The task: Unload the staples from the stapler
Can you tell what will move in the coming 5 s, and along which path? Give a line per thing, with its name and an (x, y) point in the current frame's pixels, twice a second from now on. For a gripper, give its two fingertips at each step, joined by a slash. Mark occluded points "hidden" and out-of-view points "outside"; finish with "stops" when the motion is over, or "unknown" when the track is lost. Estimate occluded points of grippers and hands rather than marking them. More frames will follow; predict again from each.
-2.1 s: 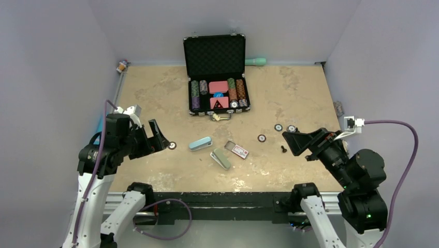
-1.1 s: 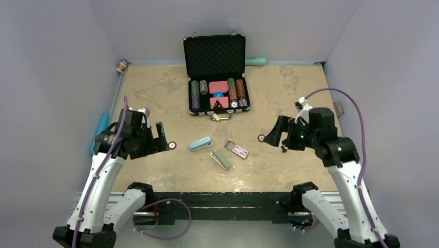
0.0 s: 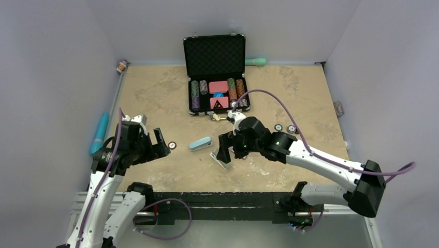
pale green stapler: (220, 159) (220, 159) (220, 159) (220, 159) (219, 158) (213, 155) (204, 150) (198, 142) (202, 125) (201, 118) (200, 116)
robot's left gripper: (149, 157)/(169, 151) (150, 156)/(170, 150) (151, 155)/(169, 150) (151, 155)/(168, 150) (152, 155)/(168, 150) (153, 155)/(168, 151) (162, 152)/(179, 148) (177, 137)/(191, 135) (186, 121)/(193, 121) (186, 111)/(191, 111) (189, 106)/(192, 107)
robot's right gripper: (217, 158)/(232, 150) (213, 161)/(229, 151) (214, 162)/(227, 154) (218, 165)/(228, 159) (221, 164)/(225, 161) (211, 161)/(215, 159) (201, 156)/(206, 155) (197, 144)/(201, 143) (198, 132)/(201, 131) (196, 127)/(198, 126) (194, 123)/(195, 122)

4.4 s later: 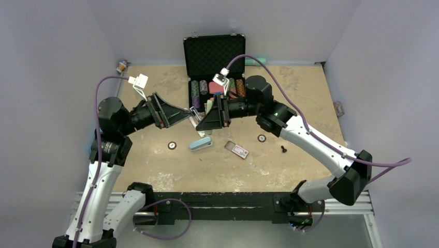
pale green stapler: (202, 119) (200, 116) (199, 114) (198, 112) (197, 112) (196, 113) (193, 121) (186, 135) (180, 150) (176, 161) (176, 160)
robot's left gripper: (185, 112)/(191, 112) (188, 107)/(192, 108) (189, 102)/(191, 103) (188, 101)/(190, 102) (189, 101)/(191, 101) (189, 103)/(191, 101) (184, 107)/(187, 105) (177, 126)/(181, 123) (170, 144)/(176, 141) (168, 154)/(174, 151) (168, 152)/(175, 149)
robot's right gripper: (197, 128)/(199, 127) (195, 123)/(195, 123) (192, 121)/(193, 120) (192, 120)/(192, 120) (191, 120)/(192, 120) (190, 120)/(190, 120) (197, 116)/(201, 116) (211, 122)/(221, 121) (213, 126)/(213, 126) (192, 137)/(192, 137) (184, 145)/(184, 145)

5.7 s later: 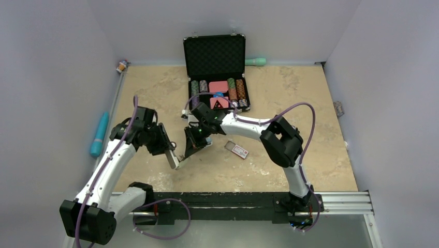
pale green stapler: (176, 159) (174, 159) (172, 159) (174, 159) (182, 158) (191, 147) (195, 123) (196, 114) (195, 109) (200, 110) (222, 109)
robot's left gripper: (167, 151)/(174, 148) (166, 151)/(172, 148) (165, 152)/(171, 149) (164, 155)/(170, 152) (170, 154)/(176, 152) (189, 138)/(192, 137) (191, 112)/(192, 112) (193, 104)/(194, 103) (192, 102)/(193, 101) (188, 107)/(194, 104) (159, 139)/(177, 134)
robot's right gripper: (186, 156)/(186, 156) (191, 168)/(191, 168) (189, 163)/(192, 161) (187, 155)/(195, 150) (196, 152)/(203, 148) (198, 139)/(202, 133) (204, 123)/(206, 117) (193, 123)/(194, 118) (191, 124)/(191, 121) (191, 125)/(191, 123) (205, 123)/(208, 122)

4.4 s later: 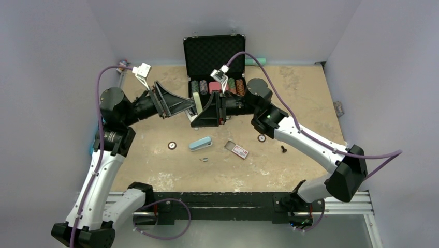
pale green stapler: (195, 110) (218, 109) (240, 109) hidden (260, 110) (259, 112) (259, 112) hidden hidden (259, 112) (259, 112)
robot's left gripper: (190, 104)/(194, 102) (166, 129)/(182, 124) (152, 155)/(172, 150) (153, 157)/(173, 151) (152, 156)/(171, 150) (150, 155)/(169, 147) (148, 155)/(167, 147) (145, 152)/(166, 145) (168, 145)/(186, 145) (190, 141)/(206, 148) (193, 143)/(204, 148)
robot's right gripper: (191, 124)/(191, 123) (200, 123)/(203, 122) (231, 121)/(236, 121) (257, 116)/(262, 117) (257, 114)/(262, 115) (249, 113)/(266, 115) (248, 103)/(267, 105) (236, 127)/(254, 125) (238, 130)/(254, 128) stops

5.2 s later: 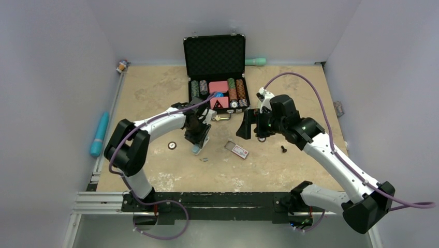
light blue stapler: (200, 145) (200, 147) (200, 147) (200, 148) (200, 149) (206, 141) (212, 132) (218, 122) (220, 117) (221, 113) (220, 112)
robot's left gripper: (197, 144)/(202, 147) (193, 143)/(206, 149) (197, 148)/(203, 150) (196, 149)/(205, 152) (197, 150)/(203, 152) (208, 140)/(213, 142) (217, 135)/(219, 136) (220, 128)/(220, 129) (223, 120)/(223, 121) stops
robot's right gripper: (237, 133)/(253, 130) (236, 134)/(252, 131) (236, 134)/(252, 131) (236, 135)/(252, 132) (236, 134)/(252, 131) (232, 132)/(247, 130) (228, 122)/(234, 117) (225, 120)/(228, 115) (227, 115)/(226, 109) (228, 111)/(226, 104) (226, 105)/(225, 101)

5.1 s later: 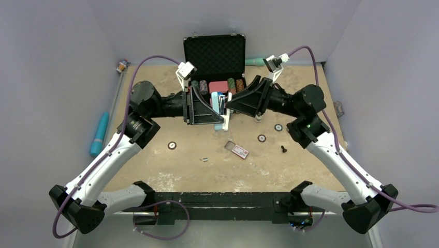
light blue stapler: (220, 112) (220, 112) (221, 113) (221, 115) (223, 121) (224, 132) (216, 149) stops
robot's left gripper: (224, 118)/(223, 118) (224, 118)/(223, 118) (224, 119)/(224, 119) (224, 119)/(224, 119) (211, 124)/(215, 125) (196, 132)/(200, 132) (200, 139)/(200, 139) (204, 137)/(204, 137) (208, 135)/(208, 135) stops
robot's right gripper: (226, 104)/(225, 100) (224, 100)/(223, 98) (221, 101)/(220, 98) (220, 101)/(219, 100) (220, 109)/(222, 108) (219, 122)/(223, 122) (209, 139)/(213, 138) (209, 140)/(213, 139) stops

